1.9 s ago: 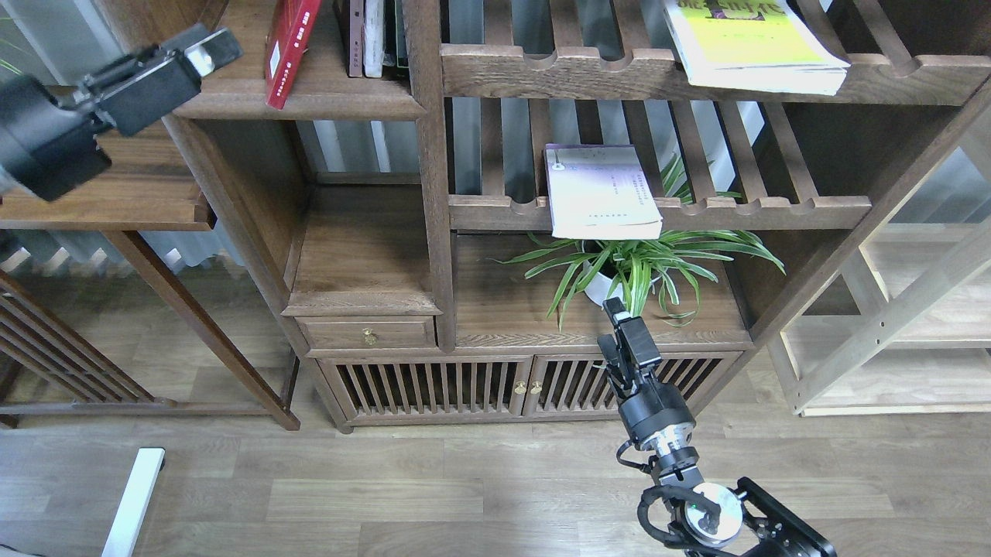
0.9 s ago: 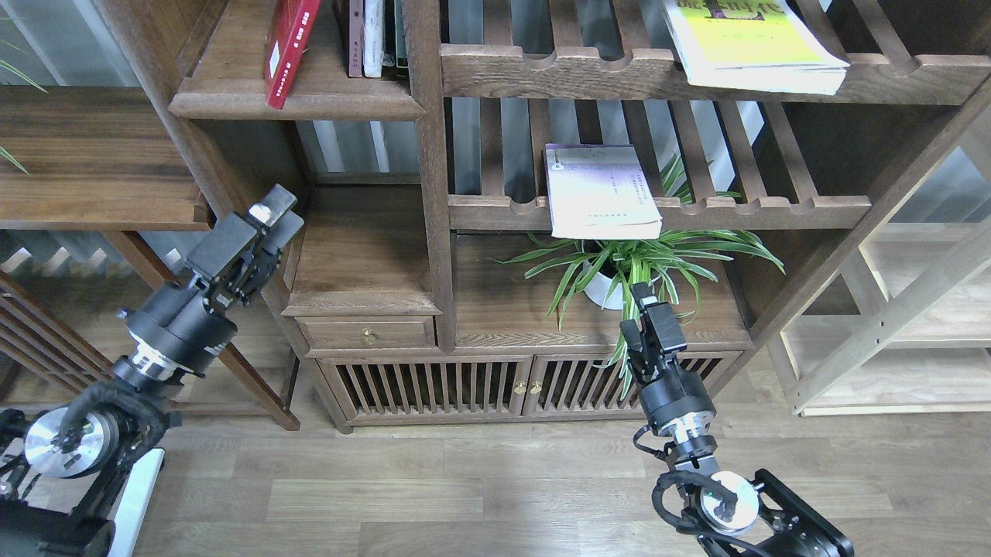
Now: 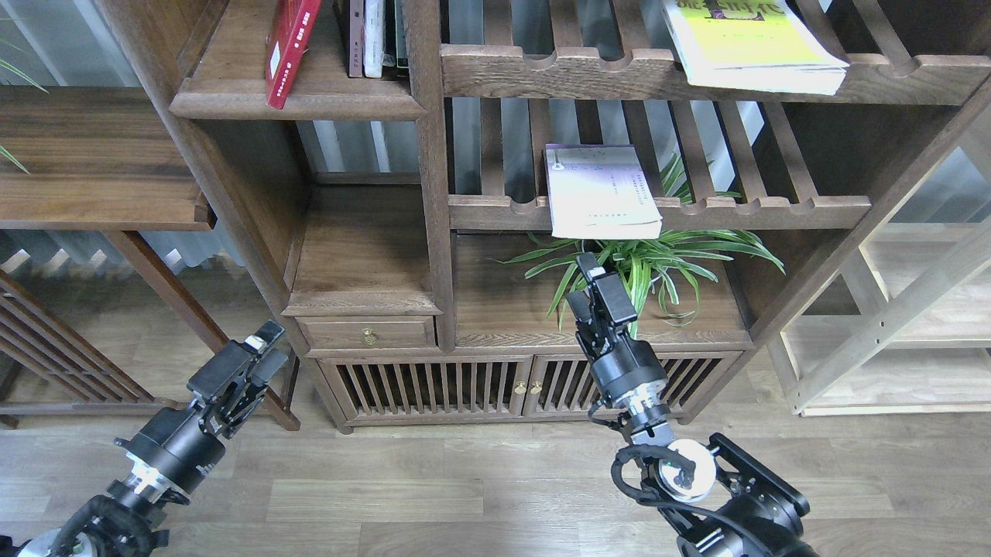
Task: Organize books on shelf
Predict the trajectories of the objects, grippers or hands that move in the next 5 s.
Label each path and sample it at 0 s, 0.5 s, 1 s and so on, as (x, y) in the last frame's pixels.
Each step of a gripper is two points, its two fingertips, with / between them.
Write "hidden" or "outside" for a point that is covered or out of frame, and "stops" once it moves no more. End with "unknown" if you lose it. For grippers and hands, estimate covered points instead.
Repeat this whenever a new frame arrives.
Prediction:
pale lavender book: (601, 190) (601, 190) (601, 190) (601, 190) (601, 190) (601, 190) (601, 186) (586, 163) (563, 164) (580, 181) (575, 208)
robot's left gripper: (268, 323)/(318, 359) (252, 320)/(303, 354) (249, 318)/(300, 352) (248, 316)/(299, 351) (247, 316)/(298, 351) (246, 316)/(297, 351) (245, 317)/(297, 352) (244, 321)/(296, 355) (245, 327)/(296, 360) (257, 325)/(305, 358) (282, 304)/(328, 340)
robot's right gripper: (608, 270)/(548, 289) (609, 253)/(551, 274) (618, 228)/(560, 250) (620, 216)/(562, 238) (630, 198)/(573, 222) (621, 207)/(580, 225) (610, 203)/(592, 211) (597, 188)/(586, 192) (575, 194)/(565, 197) (590, 214)/(580, 216) (594, 239)/(584, 242)

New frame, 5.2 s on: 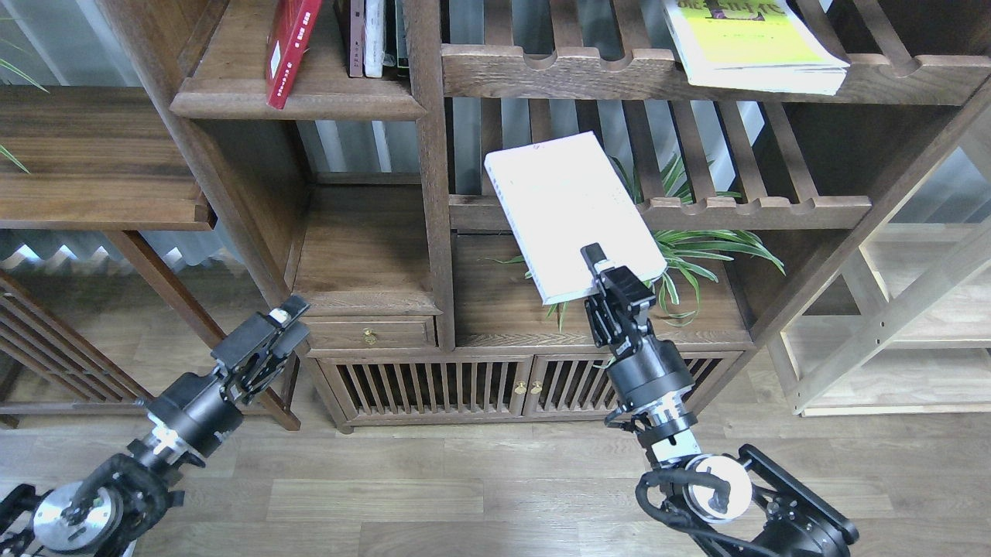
pale lavender book: (573, 218) (523, 252) (470, 258) (431, 263) (418, 274) (410, 280) (411, 283) (412, 285) (412, 285) (411, 283) (405, 279)
robot's left gripper: (292, 297)/(338, 336) (328, 264)/(370, 310) (369, 272)/(407, 317) (370, 262)/(412, 303) (369, 265)/(415, 311) (363, 268)/(415, 322) (357, 256)/(412, 306) (373, 276)/(412, 314) (391, 286)/(412, 309) (401, 289)/(405, 293) (404, 287)/(404, 287)
robot's right gripper: (588, 251)/(578, 255) (544, 284)/(534, 289) (485, 282)/(475, 288) (457, 294)/(447, 301) (446, 303)/(436, 310) (441, 308)/(431, 316) (441, 308)/(431, 316) (444, 312)/(433, 320) (442, 313)/(430, 322) (442, 314)/(431, 323) (452, 312)/(435, 325)

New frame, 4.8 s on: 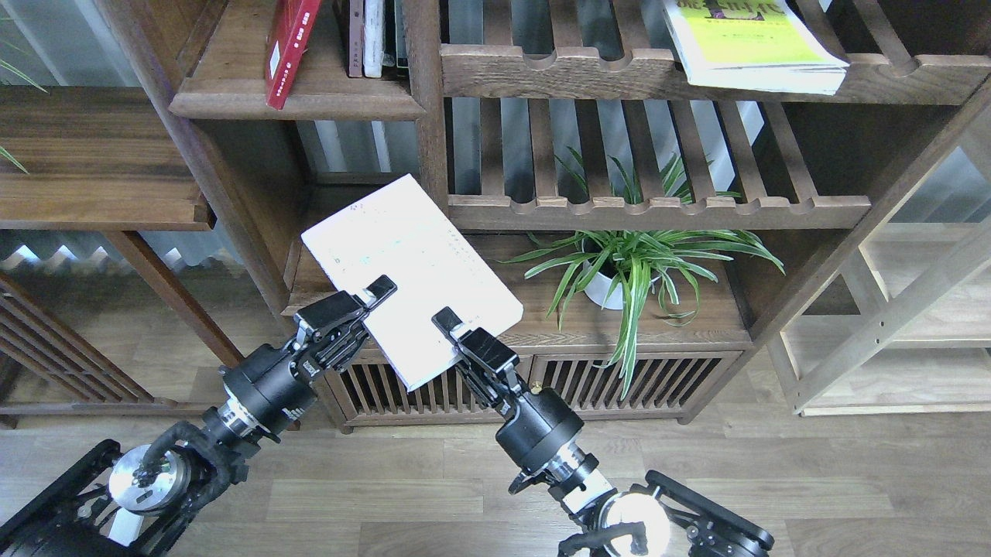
pale lavender book: (410, 282) (395, 275) (336, 251) (276, 263) (204, 267) (146, 249) (119, 202) (103, 148) (113, 107) (185, 63) (198, 41)
robot's left gripper: (406, 289)/(406, 289) (390, 285)/(390, 285) (339, 267)/(339, 267) (290, 294)/(290, 294) (214, 288)/(214, 288) (143, 274)/(143, 274) (120, 220)/(120, 220) (116, 189)/(116, 189) (101, 110)/(101, 110) (193, 83)/(193, 83) (209, 30)/(209, 30)
robot's right gripper: (447, 314)/(433, 324) (478, 301)/(452, 319) (543, 284)/(511, 301) (573, 274)/(538, 290) (576, 275)/(540, 291) (579, 274)/(543, 290) (588, 270)/(550, 286) (596, 266)/(558, 280) (595, 264)/(557, 279) (598, 260)/(560, 274) (627, 249)/(588, 261)

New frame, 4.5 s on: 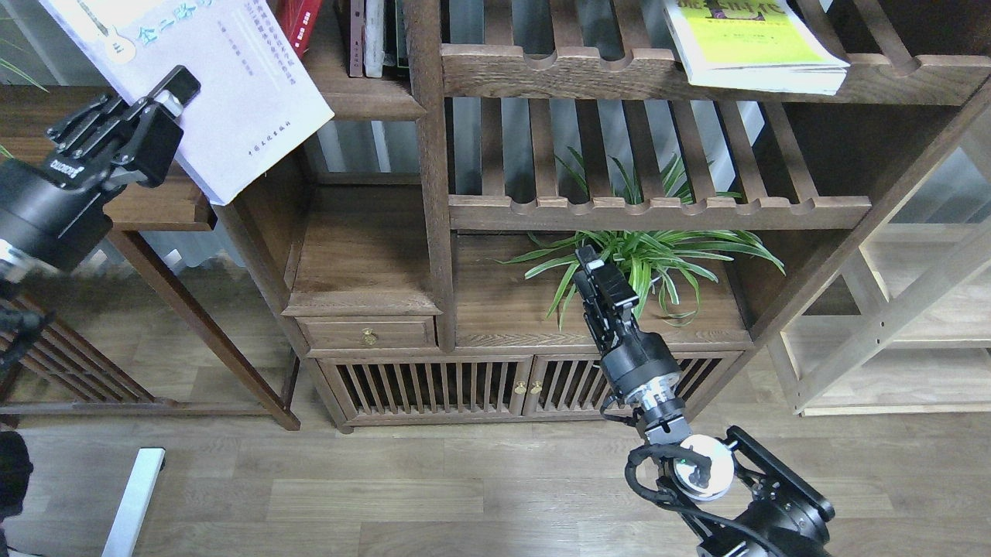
pale lavender book: (192, 59) (199, 39) (205, 19) (189, 0) (169, 0) (203, 0) (236, 0) (248, 0) (257, 0) (266, 0) (254, 7)
red book: (294, 31) hidden hidden (266, 31) stops
robot's left gripper: (194, 72)/(194, 72) (210, 28)/(210, 28) outside outside outside outside outside outside outside outside outside
robot's right gripper: (600, 259)/(562, 273) (630, 248)/(591, 260) (645, 246)/(605, 258) (645, 246)/(605, 258) (644, 246)/(604, 258) (663, 250)/(599, 269) (683, 238)/(617, 255) (684, 240)/(617, 257) (689, 245)/(623, 262) stops

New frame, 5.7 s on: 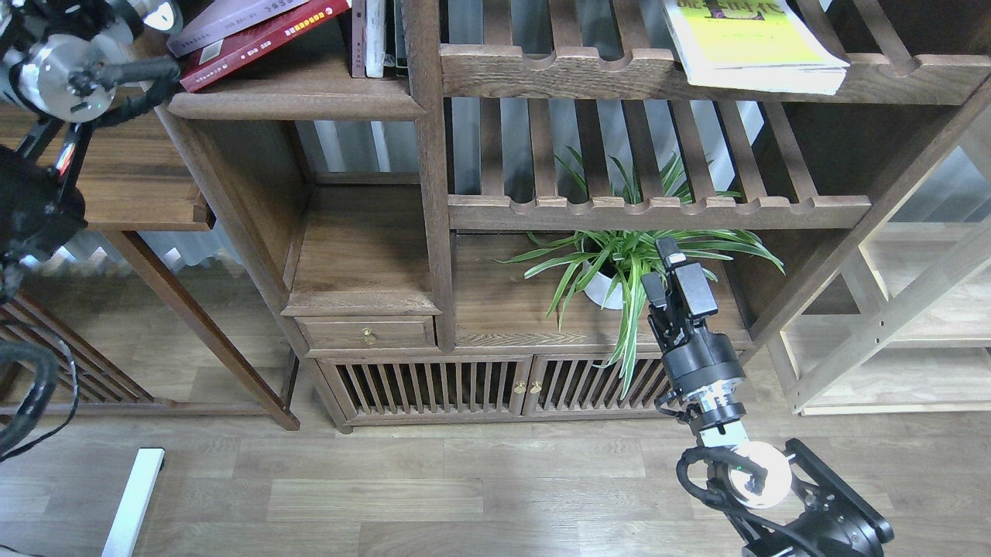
yellow-green book: (749, 31) (749, 31) (749, 31) (749, 31) (749, 31) (749, 31) (749, 31) (749, 31) (749, 31) (750, 28) (764, 16)
robot's left gripper: outside outside/(231, 9) outside/(277, 57) (229, 62)/(315, 133) (261, 149)/(334, 207) (232, 195)/(300, 241) stops
robot's right gripper: (686, 252)/(620, 269) (662, 247)/(596, 262) (657, 241)/(592, 256) (654, 233)/(589, 249) (691, 194)/(622, 205) (720, 145)/(645, 156) (764, 95)/(684, 102) (783, 68)/(703, 74) (791, 65)/(710, 71) (762, 59)/(725, 62) (749, 57)/(745, 58)

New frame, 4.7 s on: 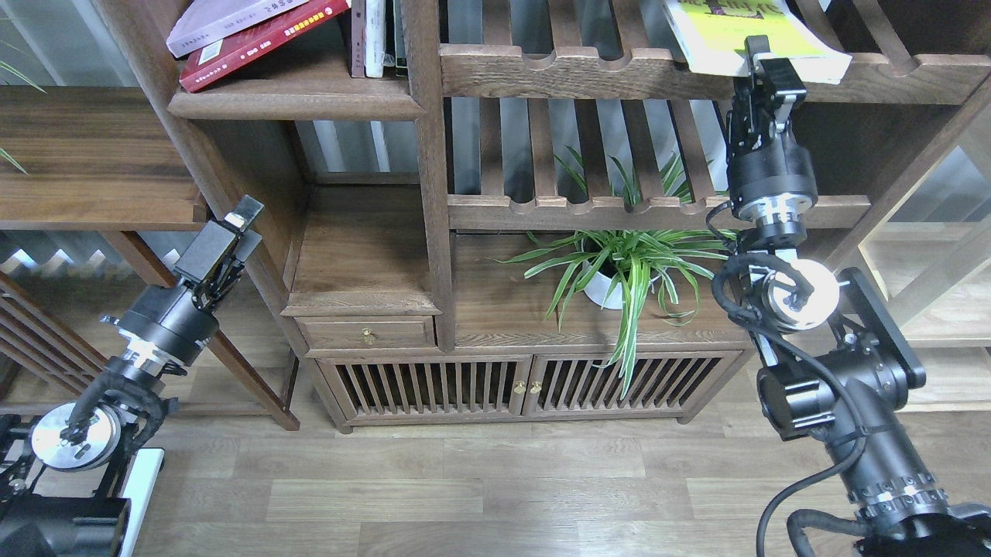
yellow-green book: (751, 23) (776, 8) (799, 2) (762, 89) (740, 148) (726, 248) (633, 324) (558, 341) (491, 350) (457, 373) (442, 383)
robot's left gripper: (235, 195)/(303, 241) (235, 195)/(303, 240) (239, 192)/(307, 238) (247, 195)/(312, 240) (260, 205)/(323, 250) (286, 218)/(346, 264) (344, 276)/(396, 326) (362, 311)/(414, 357) (376, 337)/(428, 375) (370, 340)/(422, 377) (367, 344)/(418, 384)
robot's right gripper: (751, 58)/(736, 59) (764, 48)/(760, 48) (785, 37)/(781, 37) (742, 179)/(738, 180) (703, 243)/(699, 243) (712, 307)/(709, 307) (633, 371)/(630, 372) (563, 370)/(560, 372) (503, 381)/(501, 384) (474, 411)/(471, 414) (466, 422)/(464, 425)

